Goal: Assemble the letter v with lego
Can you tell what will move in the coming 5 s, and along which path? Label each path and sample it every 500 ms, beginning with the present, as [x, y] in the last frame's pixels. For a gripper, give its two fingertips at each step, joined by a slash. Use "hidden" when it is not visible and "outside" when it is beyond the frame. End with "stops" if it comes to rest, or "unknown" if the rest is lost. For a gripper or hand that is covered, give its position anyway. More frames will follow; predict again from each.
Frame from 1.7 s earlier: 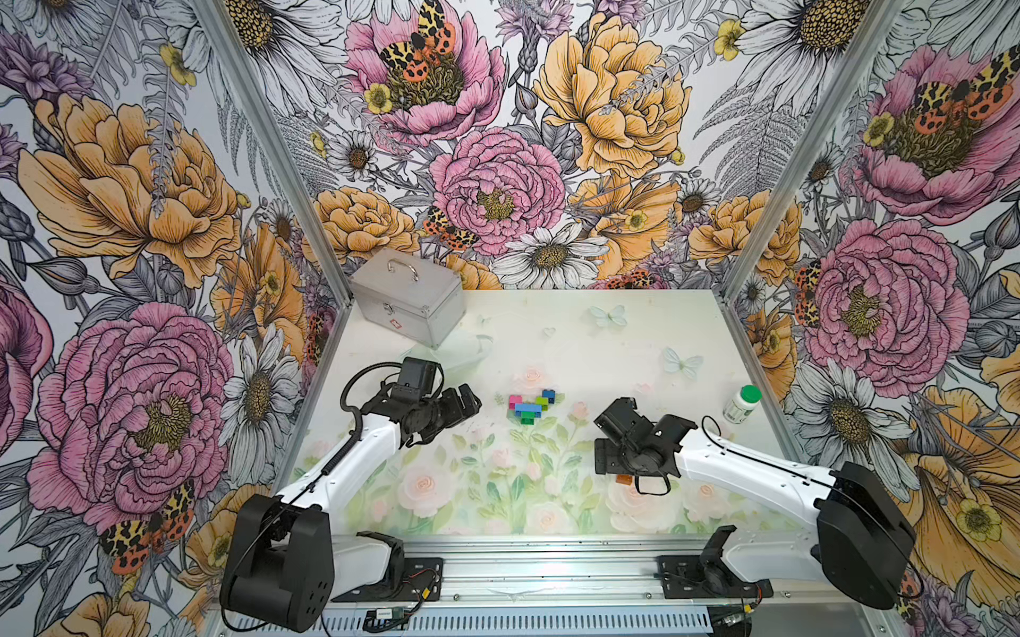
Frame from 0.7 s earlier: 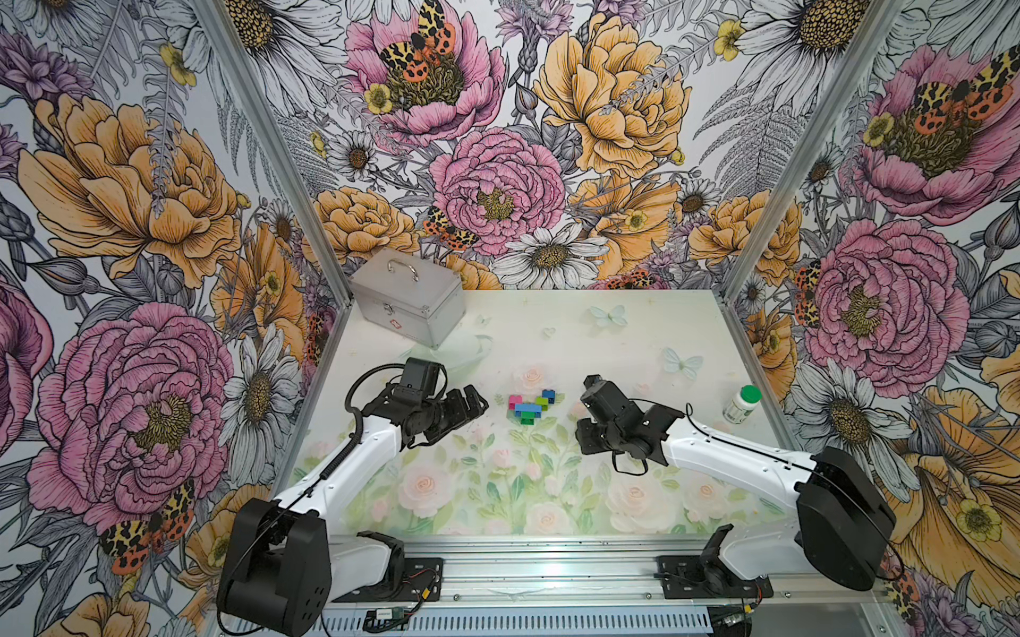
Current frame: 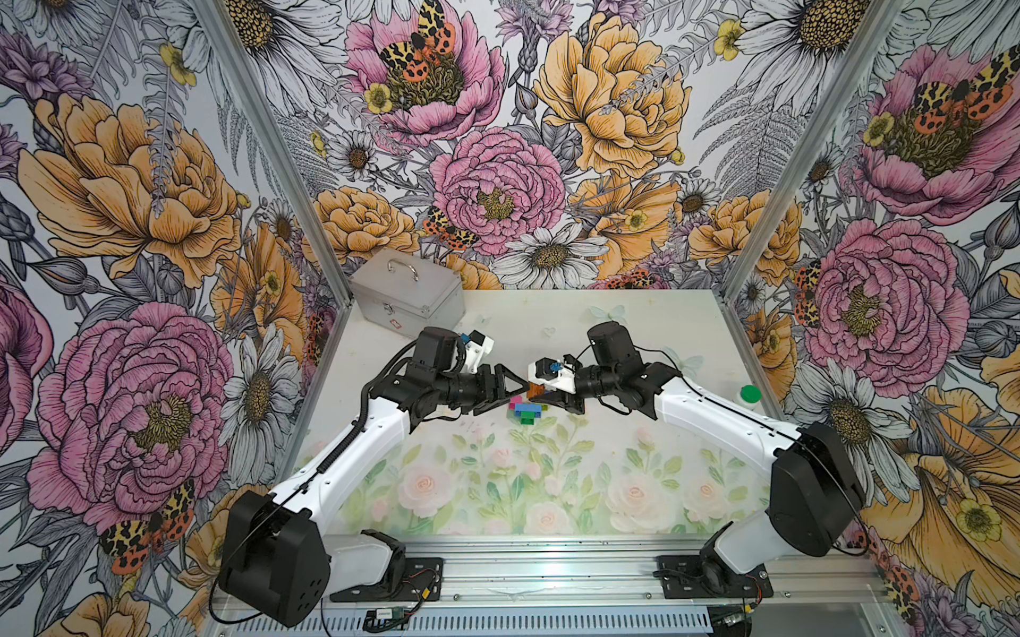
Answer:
orange lego brick: [535, 390] [532, 394] [523, 394] [501, 387] hidden hidden hidden [521, 382] [521, 382] hidden hidden
robot's left gripper: [511, 398]/[529, 387] [525, 399]/[537, 393] [529, 398]/[535, 395] [497, 385]/[504, 379] [506, 373]/[513, 366] [511, 389]/[518, 382] [504, 394]/[519, 376] [512, 365]/[538, 355] [509, 393]/[534, 389] [515, 387]/[528, 386] [515, 378]/[527, 378]
robot's right gripper: [531, 398]/[531, 383] [527, 405]/[526, 390] [524, 402]/[523, 387] [540, 411]/[543, 380] [578, 413]/[599, 380] [587, 431]/[608, 399] [582, 435]/[603, 403] [585, 388]/[617, 376] [597, 395]/[629, 388] [593, 402]/[622, 393] [593, 358]/[613, 361]

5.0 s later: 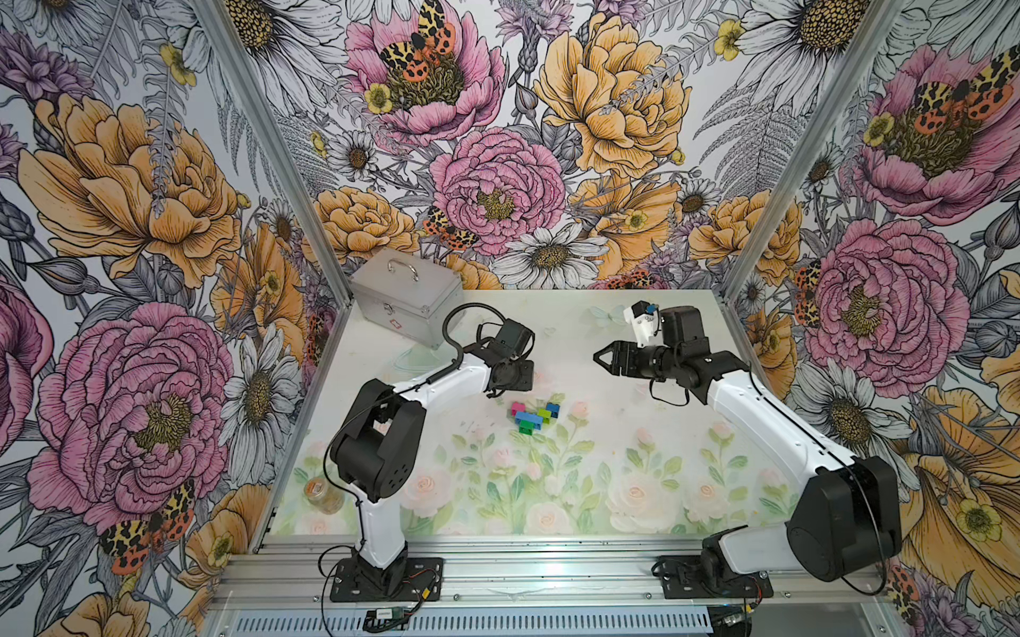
orange lego brick: hidden [539, 354] [541, 356] [543, 361] hidden hidden hidden [516, 390] [516, 388] [516, 392] [515, 396]
robot's left gripper: [515, 378]/[527, 378] [535, 356]/[547, 361] [540, 354]/[551, 361] [535, 353]/[557, 366] [448, 382]/[477, 376] [426, 402]/[452, 383] stops
robot's right gripper: [593, 358]/[613, 361] [555, 344]/[568, 346] [542, 354]/[552, 355] [539, 357]/[546, 357] [529, 368]/[537, 365] [511, 384]/[518, 379] [510, 389]/[517, 384] [512, 387]/[526, 377] [521, 393]/[535, 382] [515, 393]/[528, 382] [516, 392]/[524, 384]

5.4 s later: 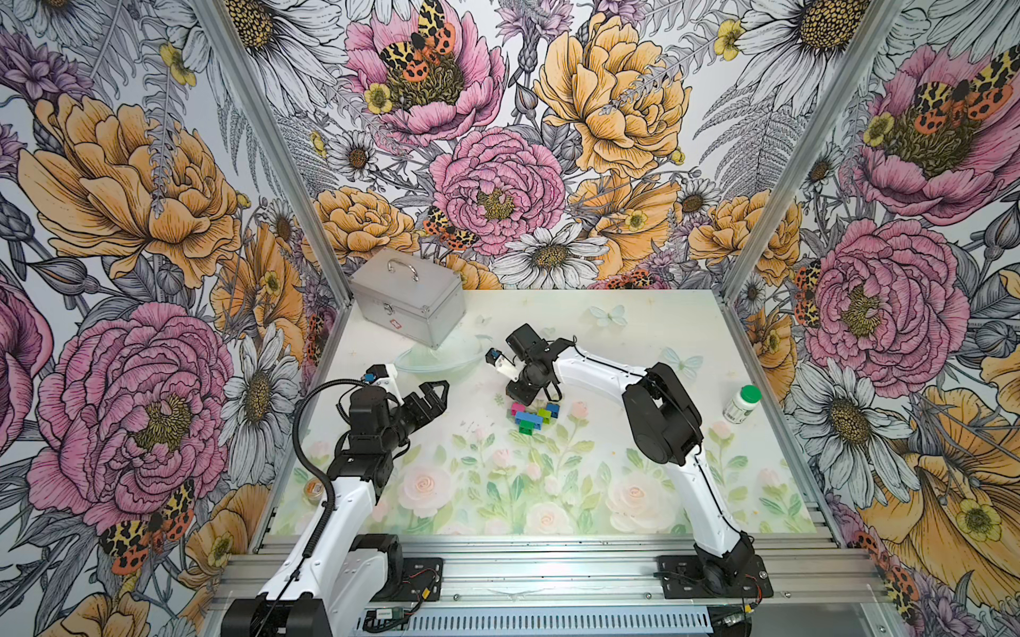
robot's left gripper: [419, 402]/[447, 384] [418, 402]/[445, 385] [423, 403]/[452, 385] [467, 385]/[496, 369] [465, 396]/[495, 379] [462, 395]/[492, 378] [439, 400]/[467, 379] [431, 406]/[458, 384] [431, 406]/[459, 384] [431, 406]/[459, 384] [450, 348]/[486, 354]
robot's right gripper: [512, 397]/[517, 389] [509, 400]/[514, 385] [525, 387]/[537, 372] [527, 442]/[546, 429] [524, 431]/[543, 421] [523, 427]/[542, 416] [509, 397]/[524, 370] [509, 405]/[516, 377] [509, 411]/[515, 384] [507, 413]/[513, 386] [542, 395]/[564, 371]

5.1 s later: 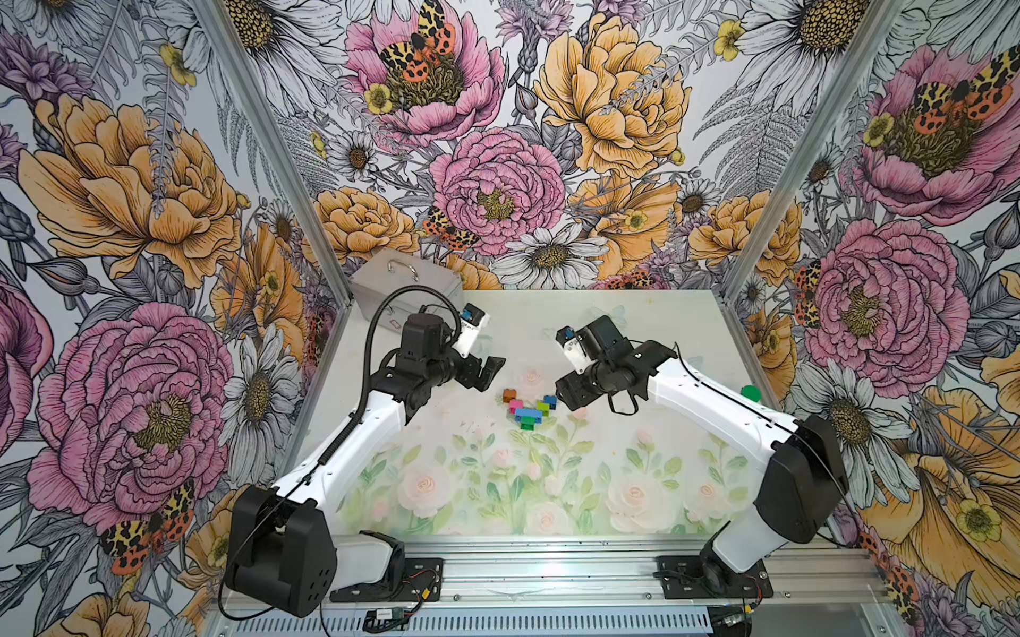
robot's left gripper: [470, 339]/[503, 361] [501, 366]/[505, 406] [510, 373]/[508, 411] [514, 378]/[512, 413] [512, 385]/[511, 416] stops
robot's right gripper: [557, 396]/[583, 379] [564, 430]/[586, 434] [547, 428]/[560, 435] [540, 423]/[552, 431] [541, 426]/[551, 434] [537, 423]/[548, 431] [537, 424]/[545, 429] stops

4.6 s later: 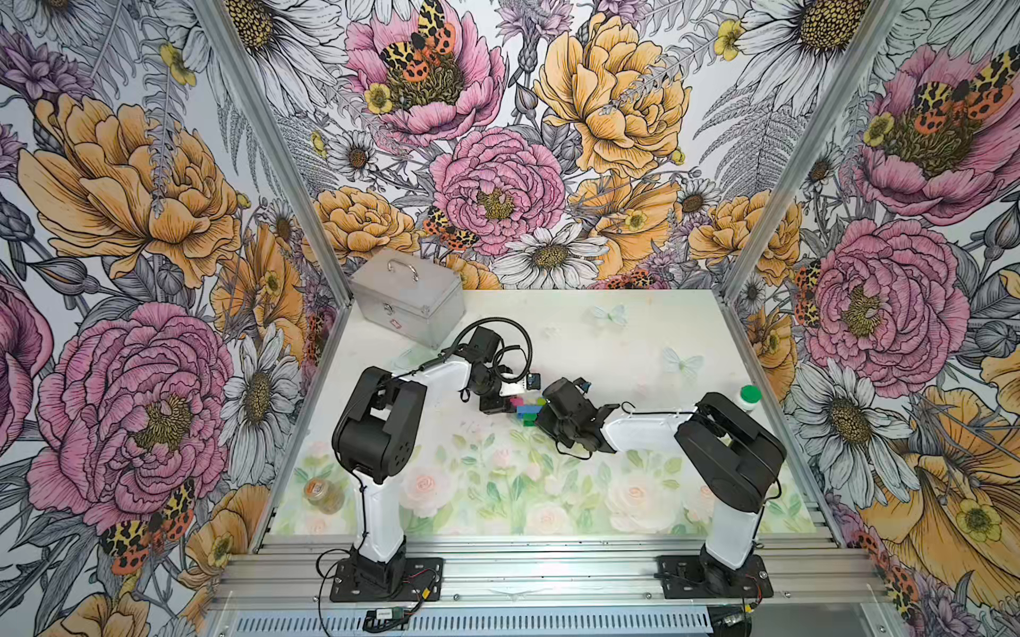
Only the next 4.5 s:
robot's left gripper: [515, 390]/[515, 411] [515, 391]/[515, 410] [516, 392]/[515, 409] [514, 391]/[514, 411] [512, 382]/[513, 418] [482, 350]/[499, 386] [381, 388]/[424, 381] [358, 401]/[399, 387] [389, 383]/[429, 379] [379, 377]/[419, 370]
robot's right gripper: [539, 420]/[543, 423] [539, 419]/[543, 423] [539, 419]/[543, 422] [538, 417]/[544, 422] [539, 416]/[549, 423] [567, 392]/[586, 402] [648, 359]/[693, 366] [659, 385]/[701, 386] [660, 372]/[699, 374] [662, 369]/[702, 371]

